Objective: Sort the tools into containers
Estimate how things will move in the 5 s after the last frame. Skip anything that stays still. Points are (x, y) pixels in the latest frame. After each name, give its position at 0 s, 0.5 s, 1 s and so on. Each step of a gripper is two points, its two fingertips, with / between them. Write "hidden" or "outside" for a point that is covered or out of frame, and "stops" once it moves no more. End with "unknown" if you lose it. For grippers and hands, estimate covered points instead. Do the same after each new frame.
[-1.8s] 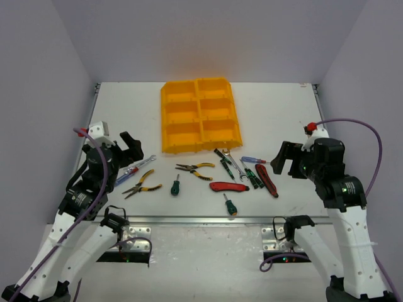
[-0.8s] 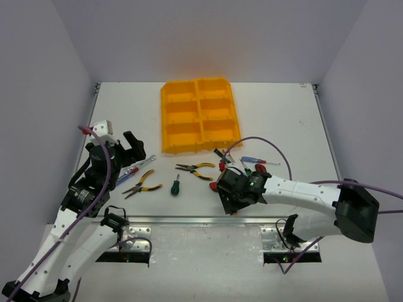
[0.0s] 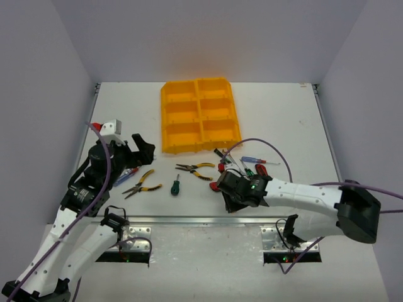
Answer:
stubby green screwdriver with orange cap: (230, 205) (206, 176) (203, 171) (187, 126) (181, 97) (187, 92) (191, 93) stops
stubby green screwdriver: (176, 186) (176, 186) (176, 186) (176, 186) (176, 186) (176, 186) (176, 186) (176, 186) (192, 179) (203, 172) (203, 174)
robot's left gripper: (130, 148)/(153, 146) (196, 161)/(202, 165) (210, 159)/(210, 159) (190, 121)/(190, 121) (176, 69)/(176, 69) (172, 79)/(190, 74) (103, 77)/(125, 63) (114, 137)/(137, 129) (153, 152)/(170, 151) (201, 171)/(205, 173) (206, 165)/(206, 165)
robot's right gripper: (228, 208)/(234, 206) (205, 183)/(209, 179) (202, 178)/(206, 174) (215, 175)/(236, 165) (234, 183)/(255, 174) (230, 188)/(250, 179) (173, 176)/(195, 172) (174, 189)/(181, 189) (191, 188)/(197, 185) (201, 182)/(205, 177) (201, 182)/(205, 177)

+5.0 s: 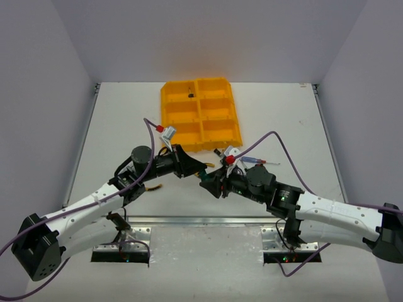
stubby green screwdriver: (203, 174) (194, 145) (186, 116) (179, 94) (181, 95) stops
black-green precision screwdriver: (228, 171) (228, 171) (228, 171) (228, 171) (227, 171) (227, 171) (224, 169) (218, 167) (215, 159) (191, 118) (180, 106)
red utility knife: hidden hidden hidden (229, 187) (229, 187) (229, 187) (228, 193) (227, 201) stops
robot's left gripper: (206, 165)/(206, 165) (200, 147)/(200, 147) (174, 80)/(174, 80) (174, 80)/(178, 78) (162, 70)/(182, 63) (139, 117)/(158, 115) (155, 144)/(171, 144) (197, 155)/(207, 157) (214, 152)/(215, 152) (182, 102)/(184, 101) (170, 94)/(172, 93)
robot's right gripper: (201, 182)/(205, 177) (203, 180)/(221, 168) (231, 178)/(253, 174) (234, 182)/(256, 177) (229, 174)/(243, 170) (225, 173)/(231, 171) (226, 172)/(226, 172) (216, 162)/(216, 161) (212, 164)/(212, 164) (228, 165)/(250, 158) (239, 171)/(262, 166)

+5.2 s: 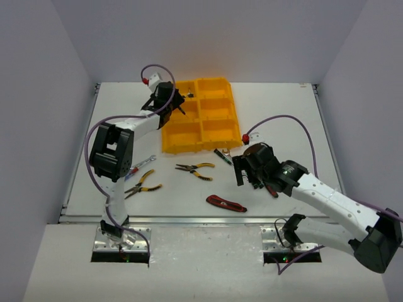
black-green precision screwdriver: (181, 109) (179, 115) stops
black-green precision screwdriver: (224, 158) (224, 158) (222, 158) (217, 158) (211, 160) (211, 164) (192, 128) (176, 100) (176, 117) stops
robot's left gripper: (171, 101)/(178, 96) (152, 91)/(169, 79) (144, 126)/(161, 118) (155, 134)/(172, 129) (200, 147)/(208, 146) (212, 144)/(213, 144) (183, 110)/(184, 109) (162, 90)/(163, 88) (170, 105)/(185, 93) (153, 105)/(170, 98) (162, 142)/(179, 139)
robot's right gripper: (239, 175)/(261, 169) (229, 167)/(237, 163) (223, 161)/(227, 158) (223, 165)/(223, 164) (211, 163)/(212, 162) (210, 163)/(211, 163) (211, 156)/(231, 148) (237, 161)/(260, 157) (243, 179)/(258, 175) (248, 187)/(253, 185) (247, 186)/(249, 185)

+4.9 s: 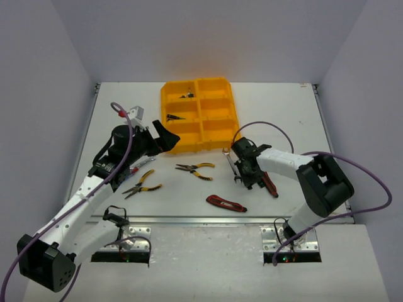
black-green precision screwdriver: (246, 176) (240, 162) (221, 159) (220, 152) (195, 116) (183, 109) (179, 116) stops
black-green precision screwdriver: (256, 177) (256, 177) (256, 177) (256, 177) (256, 177) (256, 177) (256, 177) (256, 176) (252, 173) (235, 158) (229, 160)
robot's left gripper: (160, 141)/(178, 138) (191, 153)/(203, 152) (220, 148)/(224, 149) (225, 145)/(225, 145) (177, 105)/(178, 105) (175, 96)/(176, 95) (171, 107)/(187, 94) (152, 125)/(168, 116) (160, 142)/(178, 137) (206, 152)/(218, 153) (235, 145)/(236, 146)
robot's right gripper: (247, 186)/(249, 185) (238, 170)/(240, 169) (223, 170)/(224, 169) (222, 169)/(226, 167) (236, 165)/(257, 162) (244, 177)/(266, 174) (248, 182)/(265, 179) (252, 182)/(259, 180) (255, 179)/(255, 179) (237, 162)/(238, 161) (227, 168)/(228, 168)

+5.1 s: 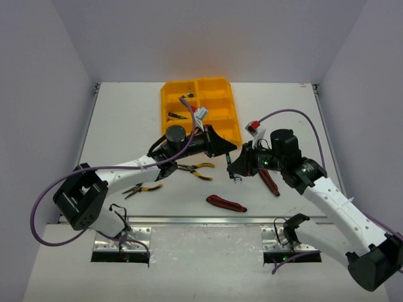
black-green precision screwdriver: (229, 162) (186, 111) (183, 112) (180, 116) stops
blue and red screwdriver: hidden (259, 160) (259, 160) (259, 160) (259, 160) (262, 156) (255, 130) (186, 117) (182, 132) (180, 139) (179, 139)
robot's left gripper: (236, 146)/(236, 146) (170, 91)/(170, 91) (172, 98)/(175, 96) (174, 99)/(189, 87) (160, 119)/(178, 114) (160, 134)/(179, 133) (152, 139)/(172, 138) (116, 151)/(137, 139) (113, 154)/(134, 142) (118, 166)/(138, 155) (124, 182)/(138, 166)
robot's right gripper: (228, 168)/(230, 167) (246, 161)/(267, 161) (247, 170)/(268, 170) (249, 168)/(271, 167) (250, 157)/(262, 152) (260, 153)/(262, 152) (247, 119)/(250, 118) (180, 114)/(181, 112) (173, 133)/(179, 118) (203, 130)/(219, 114) (223, 166)/(240, 155)

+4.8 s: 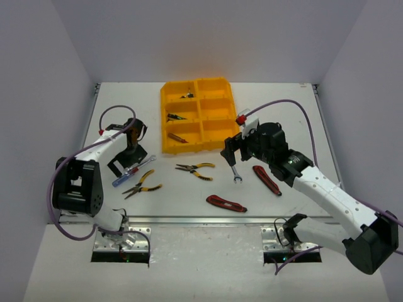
blue and red screwdriver: (128, 175) (128, 175) (128, 175) (128, 174) (129, 171) (129, 160) (145, 138) (173, 128) (176, 133) (178, 137) (177, 137)
robot's left gripper: (119, 177)/(137, 165) (129, 176)/(138, 159) (131, 178)/(135, 167) (133, 176)/(134, 172) (134, 177)/(136, 172) (133, 165)/(133, 162) (149, 133)/(150, 131) (175, 131)/(176, 129) (181, 135)/(182, 133) (176, 138)/(187, 122) (144, 134)/(158, 116)
robot's right gripper: (221, 152)/(239, 140) (224, 170)/(239, 159) (223, 174)/(237, 162) (222, 174)/(237, 162) (222, 174)/(237, 163) (223, 174)/(237, 162) (230, 169)/(247, 158) (243, 169)/(263, 160) (245, 172)/(265, 163) (244, 173)/(264, 164) (234, 170)/(253, 163)

